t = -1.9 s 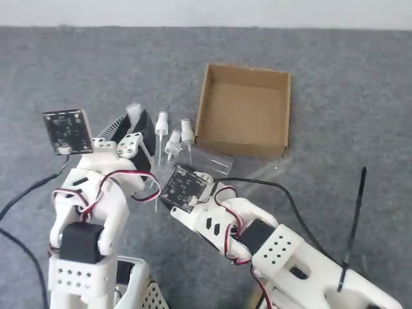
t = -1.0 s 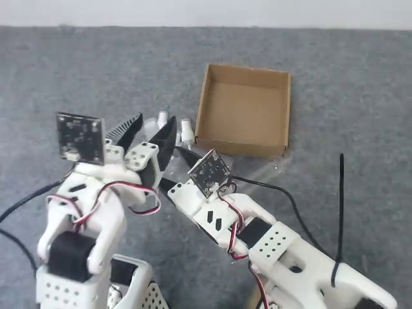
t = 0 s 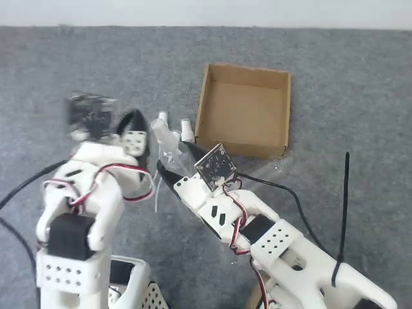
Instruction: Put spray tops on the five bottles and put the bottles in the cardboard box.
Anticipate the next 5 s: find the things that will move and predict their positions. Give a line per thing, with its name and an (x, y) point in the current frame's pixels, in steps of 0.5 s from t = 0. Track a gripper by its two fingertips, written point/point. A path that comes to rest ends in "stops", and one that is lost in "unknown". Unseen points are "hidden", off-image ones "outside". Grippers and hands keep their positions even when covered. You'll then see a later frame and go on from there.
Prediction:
clear plastic bottle: (182, 171) (212, 140) (190, 127) (184, 113) (200, 99) (217, 84) (226, 78) (223, 85) (222, 88) stops
white spray top: (167, 140) (198, 107) (175, 89) (171, 74) (192, 63) (213, 52) (224, 48) (222, 57) (221, 61) (220, 61) (224, 64)
left gripper: (133, 110)/(138, 109) (129, 125)/(134, 125) (149, 133)/(172, 147) (159, 137)/(189, 157) (153, 136)/(173, 148) (148, 135)/(158, 139) (145, 134)/(149, 134) stops
right gripper: (158, 161)/(182, 142) (185, 128)/(212, 114) (166, 116)/(196, 104) (162, 102)/(192, 93) (180, 86)/(210, 79) (198, 70)/(228, 66) (208, 62)/(237, 60) (207, 70)/(234, 68) (206, 75)/(233, 71) (206, 75)/(239, 71) (206, 75)/(244, 71)

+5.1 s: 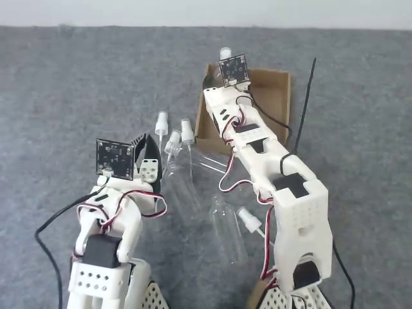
clear plastic bottle: (263, 176) (263, 176) (263, 176) (263, 176) (263, 176) (263, 176) (263, 176) (267, 177) (308, 188) (340, 198) (340, 205)
left gripper: (145, 134)/(149, 134) (145, 134)/(149, 134) (145, 134)/(149, 134) (145, 135)/(149, 135) (145, 135)/(149, 135) (145, 135)/(149, 135) (145, 135)/(149, 135) (145, 135)/(149, 135) (145, 135)/(149, 135) (142, 135)/(148, 136) (132, 136)/(146, 137)
right gripper: (206, 75)/(245, 71) (207, 63)/(247, 61) (212, 41)/(256, 42) (233, 89)/(274, 84) (251, 143)/(286, 147) (250, 159)/(277, 174) (253, 163)/(274, 184) (264, 161)/(280, 183) (303, 176)/(320, 194) (335, 185)/(354, 204) (344, 185)/(361, 203)

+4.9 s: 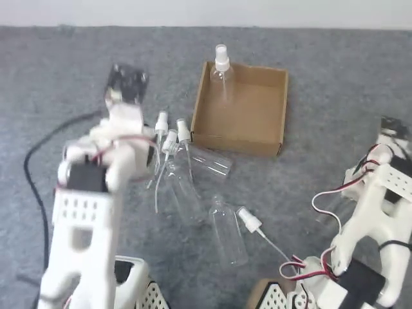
clear plastic bottle: (341, 204) (334, 209) (326, 214) hidden hidden hidden hidden hidden hidden hidden hidden
white spray top: (161, 131) (161, 131) (161, 131) (161, 131) (159, 132) (153, 138) (150, 141) (148, 139) (136, 133) (131, 170) (134, 185)
left gripper: (134, 136)/(145, 138) (127, 135)/(146, 136) (120, 133)/(147, 135) (129, 127)/(155, 129) (138, 125)/(161, 126) (145, 126)/(161, 128) (147, 129)/(159, 131) (144, 126)/(156, 128) (132, 119)/(145, 121) (127, 155)/(140, 156) (129, 169)/(142, 171)
right gripper: (347, 183)/(364, 201) (331, 190)/(350, 210) (314, 196)/(335, 218) (334, 206)/(359, 201) (342, 210)/(368, 195) (342, 211)/(368, 196) (342, 211)/(368, 197) (342, 212)/(368, 197) (342, 212)/(368, 197) (339, 210)/(366, 195) (338, 208)/(364, 192)

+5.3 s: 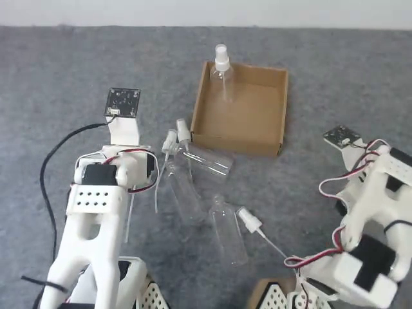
clear plastic bottle: hidden hidden (346, 164) hidden (187, 186) (184, 191) (185, 192) (185, 193) (185, 193) (184, 189) (182, 181)
white spray top: (134, 185) (134, 185) (129, 174) (105, 106) (99, 94) (118, 96) (133, 103) (135, 107) (137, 110) (143, 117) (152, 124)
left gripper: (129, 169)/(142, 171) (129, 169)/(142, 171) (124, 152)/(138, 153) (93, 91)/(113, 88) (86, 82)/(106, 75) (106, 84)/(126, 78) (121, 90)/(140, 85) (124, 94)/(142, 89) (126, 98)/(145, 92) (132, 104)/(151, 100) (141, 111)/(159, 109)
right gripper: (339, 211)/(363, 194) (337, 212)/(358, 198) (337, 175)/(359, 160) (212, 166)/(235, 145) (175, 198)/(196, 170) (171, 205)/(192, 175) (171, 206)/(193, 176) (172, 207)/(194, 177) (173, 209)/(195, 178) (169, 200)/(189, 168) (161, 184)/(179, 152)

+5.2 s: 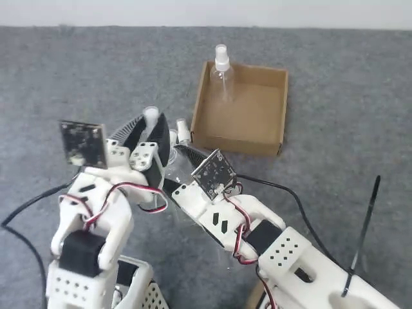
clear plastic bottle: (181, 178) (181, 178) (181, 178) (182, 176) (201, 161) (216, 145) (202, 140) (188, 135) (227, 103) (270, 80) (271, 84)
white spray top: (155, 127) (162, 137) (167, 145) (170, 144) (191, 126) (210, 109) (204, 110) (199, 111) (241, 82) (278, 57) hidden
left gripper: (144, 115)/(163, 113) (145, 111)/(167, 111) (138, 109)/(159, 108) (134, 117)/(156, 117) (137, 127)/(158, 128) (143, 136)/(164, 138) (150, 139)/(182, 145) (157, 141)/(199, 152) (155, 140)/(201, 149) (154, 142)/(200, 149) (153, 142)/(185, 147)
right gripper: (158, 178)/(175, 145) (157, 177)/(177, 149) (158, 172)/(179, 148) (160, 168)/(183, 146) (178, 151)/(205, 132) (193, 134)/(224, 118) (182, 130)/(214, 117) (171, 126)/(203, 117) (210, 91)/(243, 85) (256, 68)/(286, 67) (257, 74)/(286, 73)

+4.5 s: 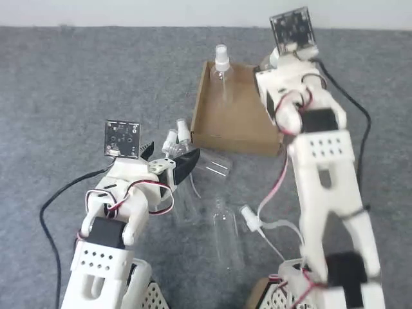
clear plastic bottle: (270, 80) (271, 84) (271, 87) stops
left gripper: (154, 142)/(200, 149) (153, 142)/(185, 147) (153, 143)/(170, 145) (153, 144)/(158, 144) stops
right gripper: (256, 68)/(286, 67) (257, 74)/(286, 73) (258, 80)/(286, 79) (259, 85)/(286, 84) (259, 85)/(286, 84) (259, 85)/(286, 84) (259, 85)/(287, 84) (259, 86)/(289, 84) (258, 84)/(290, 82) (261, 75)/(295, 72) (272, 102)/(305, 91)

